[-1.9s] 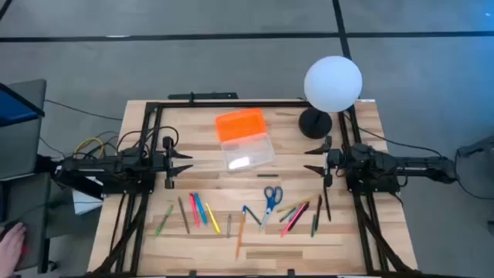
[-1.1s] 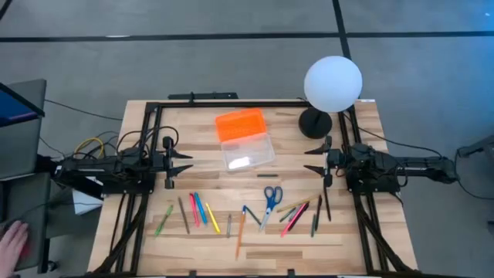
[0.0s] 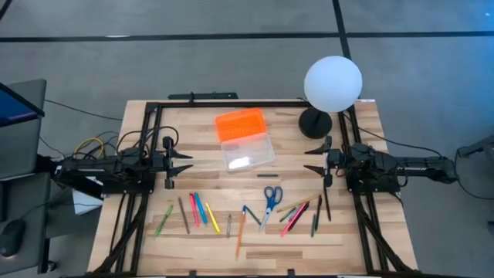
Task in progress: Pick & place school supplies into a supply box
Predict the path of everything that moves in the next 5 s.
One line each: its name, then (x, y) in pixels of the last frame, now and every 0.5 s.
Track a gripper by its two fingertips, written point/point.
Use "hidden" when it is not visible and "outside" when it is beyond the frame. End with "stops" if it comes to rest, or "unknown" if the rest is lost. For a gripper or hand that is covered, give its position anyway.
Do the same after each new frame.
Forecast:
robot's left gripper: (193, 159)/(193, 165) (193, 159)/(193, 165) (193, 160)/(193, 166) (193, 164)/(193, 170) (193, 167)/(192, 172) (192, 165)/(191, 171) (193, 167)/(192, 173) (179, 148)/(179, 155) (215, 161)/(215, 168) (231, 193)/(229, 199) (212, 196)/(212, 202)
robot's right gripper: (304, 166)/(304, 154) (304, 166)/(304, 154) (304, 166)/(304, 154) (305, 162)/(305, 150) (308, 153)/(310, 141) (308, 144)/(312, 133) (307, 147)/(310, 136) (315, 147)/(316, 133) (291, 155)/(290, 140) (285, 185)/(284, 171) (321, 190)/(330, 181)

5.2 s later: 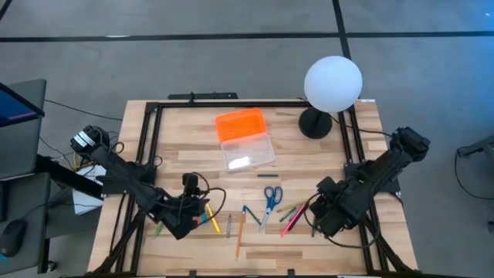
black pen: hidden hidden hidden hidden hidden hidden (323, 204) (323, 203) (324, 197) (294, 172) (272, 156)
robot's left gripper: (210, 192)/(210, 198) (209, 188)/(209, 194) (204, 184)/(204, 189) (204, 179)/(205, 184) (204, 180)/(205, 185) (204, 179)/(205, 185) (205, 178)/(206, 184) (205, 180)/(206, 186) (205, 180)/(206, 185) stops
robot's right gripper: (323, 196)/(333, 188) (324, 204)/(334, 197) (322, 206)/(333, 200) (326, 207)/(335, 202) (326, 207)/(334, 204) (325, 209)/(332, 206) (326, 209)/(328, 208) (328, 210)/(328, 209) (328, 202)/(328, 202) (298, 176)/(298, 176) (263, 148)/(263, 148)

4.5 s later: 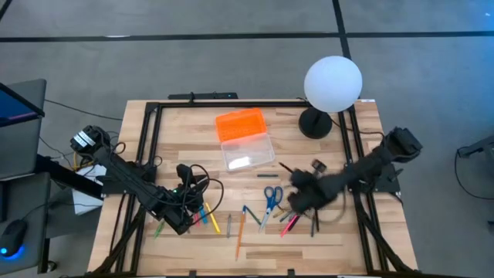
black pen: (294, 172) (272, 156) (254, 144) (256, 148) stops
robot's left gripper: (206, 176)/(207, 181) (206, 176)/(206, 182) (203, 166)/(204, 171) (203, 158)/(205, 163) (200, 174)/(201, 180) (187, 199)/(189, 203) (165, 210)/(167, 214) (161, 212)/(165, 219) (161, 216)/(165, 223) (163, 219)/(166, 224) (167, 219)/(168, 220)
robot's right gripper: (298, 176)/(298, 176) (263, 148)/(263, 148) (259, 147)/(259, 146) (262, 150)/(262, 146) (258, 159)/(259, 151) (281, 187)/(284, 179) (290, 211)/(292, 203) stops

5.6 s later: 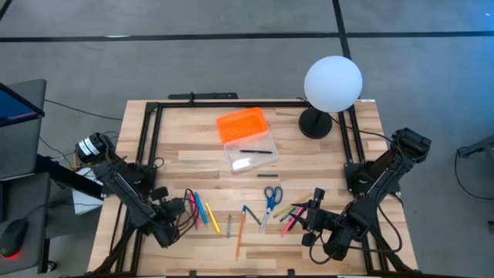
green pen: hidden hidden (240, 161) (242, 158) (244, 156) (248, 163) stops
robot's left gripper: (172, 211)/(172, 212) (198, 196)/(198, 196) (236, 162)/(236, 163) (241, 147)/(241, 147) (247, 150)/(247, 151) (247, 147)/(248, 154) (234, 165)/(233, 172) (218, 172)/(219, 179) stops
robot's right gripper: (289, 213)/(291, 205) (289, 212)/(291, 204) (286, 207)/(289, 199) (285, 198)/(288, 190) (284, 193)/(287, 186) (284, 193)/(287, 186) (300, 192)/(304, 187) (310, 207)/(316, 204) (315, 212)/(321, 209) (318, 213)/(323, 211) (324, 213)/(325, 212)

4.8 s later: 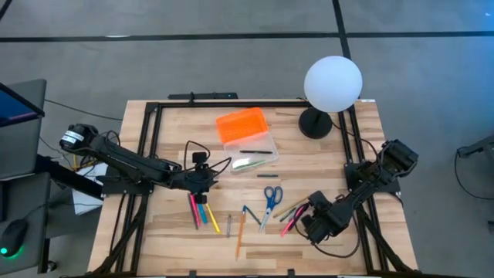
dark pen: hidden hidden hidden (281, 172) (275, 168) (272, 165) (272, 164) (272, 163) (272, 164) (279, 167) (286, 175)
robot's right gripper: (323, 213)/(324, 213) (328, 210)/(328, 210) (317, 195)/(317, 195) (275, 166)/(276, 166) (273, 165)/(273, 165) (285, 164)/(285, 164) (286, 164)/(286, 160) (281, 161)/(282, 156) (283, 165)/(283, 161) (291, 175)/(291, 174) (297, 183)/(297, 180)

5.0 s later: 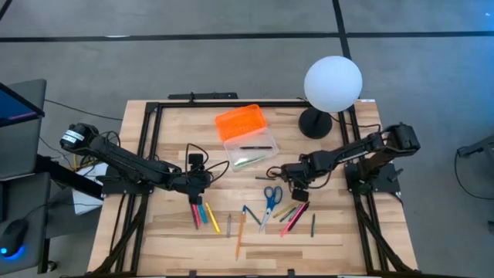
dark pen: (286, 175) (283, 177) (283, 176) hidden hidden hidden hidden hidden (276, 177) (266, 156) (259, 139)
robot's right gripper: (297, 183)/(297, 180) (289, 179)/(290, 177) (284, 175)/(284, 173) (281, 177)/(281, 174) (285, 178)/(285, 178) (287, 180)/(287, 180) (287, 181)/(287, 181) (284, 180)/(284, 180) (275, 177)/(275, 177) (258, 152)/(258, 151) (255, 141)/(255, 140)

